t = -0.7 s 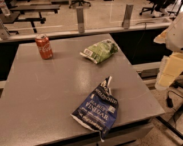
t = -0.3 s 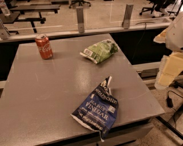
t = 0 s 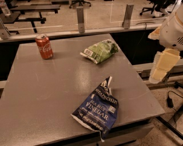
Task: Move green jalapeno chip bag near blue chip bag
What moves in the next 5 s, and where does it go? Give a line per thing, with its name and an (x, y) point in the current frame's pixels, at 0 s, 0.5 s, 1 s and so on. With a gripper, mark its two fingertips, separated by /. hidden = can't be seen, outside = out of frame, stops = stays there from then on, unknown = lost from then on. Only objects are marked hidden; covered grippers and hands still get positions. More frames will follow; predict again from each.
green jalapeno chip bag: (100, 51) (100, 51) (100, 51) (100, 51) (100, 51) (100, 52) (99, 52) (97, 53) (92, 57) (87, 64) (87, 70)
robot gripper: (154, 81)/(149, 37) (138, 70)/(133, 32) (126, 64)/(120, 31) (116, 62)/(108, 33) (110, 61)/(102, 37) (106, 59)/(100, 42) (106, 55)/(102, 48) (104, 54)/(100, 49) (100, 58)/(96, 53) (97, 65)/(93, 58) (97, 70)/(93, 64)

